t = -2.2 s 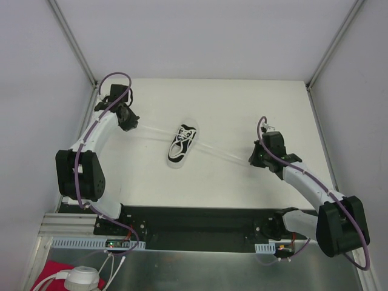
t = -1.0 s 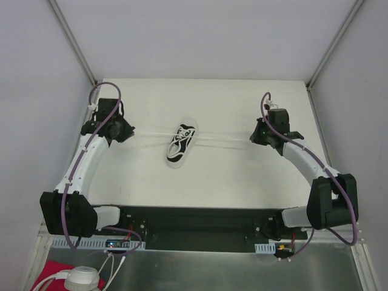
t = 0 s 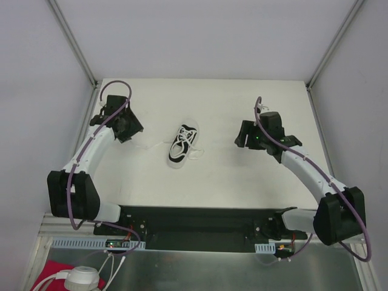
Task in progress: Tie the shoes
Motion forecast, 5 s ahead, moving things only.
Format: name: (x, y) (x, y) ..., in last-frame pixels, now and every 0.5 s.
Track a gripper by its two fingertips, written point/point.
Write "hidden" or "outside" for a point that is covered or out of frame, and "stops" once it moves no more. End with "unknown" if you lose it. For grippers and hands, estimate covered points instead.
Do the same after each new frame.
robot's left gripper: (132, 137)/(142, 131) (160, 153)/(165, 151) (174, 157)/(180, 155) (157, 143)/(167, 141) (157, 147)/(165, 142) (163, 150)/(170, 143) (164, 149)/(170, 142) (168, 145)/(168, 145) (171, 124)/(171, 123) (177, 125)/(177, 125) (178, 124)/(179, 124)
robot's right gripper: (236, 142)/(248, 143) (215, 151)/(226, 151) (225, 144)/(235, 145) (225, 144)/(235, 145) (225, 144)/(235, 145) (225, 146)/(234, 146) (224, 146)/(234, 147) (225, 148)/(234, 148) (224, 143)/(233, 143) (217, 128)/(227, 126) (203, 132)/(208, 131)

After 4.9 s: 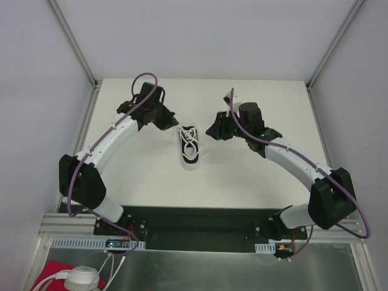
robot's right gripper: (206, 132)/(211, 131) (186, 136)/(192, 131) (181, 133)/(186, 129) (181, 128)/(181, 128) (182, 128)/(182, 128) (181, 132)/(186, 129) (180, 133)/(184, 130) (177, 131)/(178, 130) (179, 130)/(179, 130) (180, 132)/(184, 129) (179, 132)/(184, 128)

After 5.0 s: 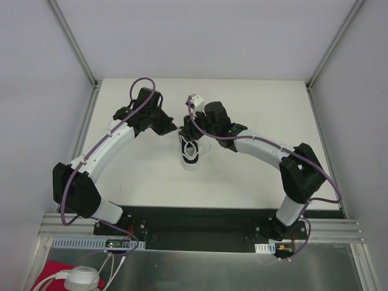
robot's left gripper: (177, 128)/(177, 128) (176, 128)/(177, 128) (176, 128)/(177, 128) (177, 128)/(177, 127) (176, 127)/(177, 127) (175, 127)/(176, 127) (172, 130)/(177, 124) (169, 132)/(173, 127) (174, 138)/(178, 135) (178, 130)/(183, 130) (180, 128)/(184, 127)
robot's right gripper: (180, 133)/(185, 129) (177, 131)/(181, 128) (177, 131)/(181, 127) (178, 131)/(183, 127) (177, 131)/(180, 128) (177, 130)/(177, 130) (180, 129)/(180, 129) (183, 128)/(183, 128) stops

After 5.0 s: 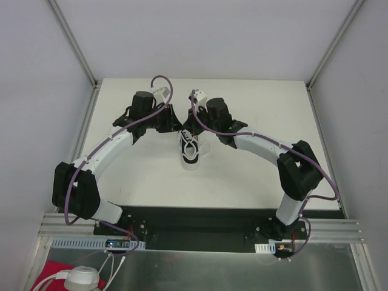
robot's right gripper: (183, 126)/(183, 126) (182, 126)/(182, 126) (183, 126)/(183, 126) (183, 126)/(183, 126) (181, 128)/(187, 124) (188, 129)/(203, 122) (202, 132)/(217, 128) (205, 148)/(217, 141) (208, 142)/(208, 141) (208, 134)/(208, 134) (197, 124)/(197, 124)

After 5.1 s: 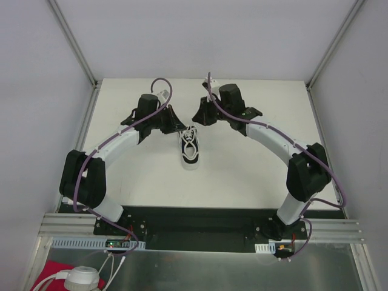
robot's right gripper: (193, 120)/(193, 120) (188, 123)/(188, 123) (187, 125)/(187, 125) (187, 133)/(187, 133) (188, 135)/(191, 135) (194, 126)/(197, 125) (190, 132)/(194, 131) (188, 128)/(192, 128) (190, 131)/(195, 130) (192, 130)/(198, 129) (193, 125)/(199, 125)

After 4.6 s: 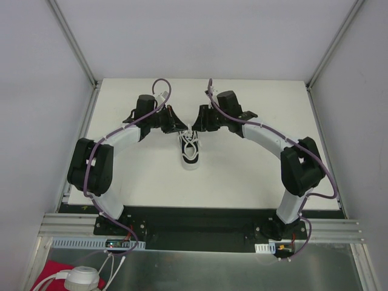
robot's right gripper: (193, 129)/(199, 128) (192, 124)/(198, 124) (191, 124)/(197, 124) (192, 124)/(198, 124) (192, 126)/(197, 126) (190, 127)/(196, 126) (186, 125)/(192, 124) (187, 125)/(192, 125) (190, 128)/(194, 128) (191, 129)/(191, 129) (190, 129)/(190, 129)

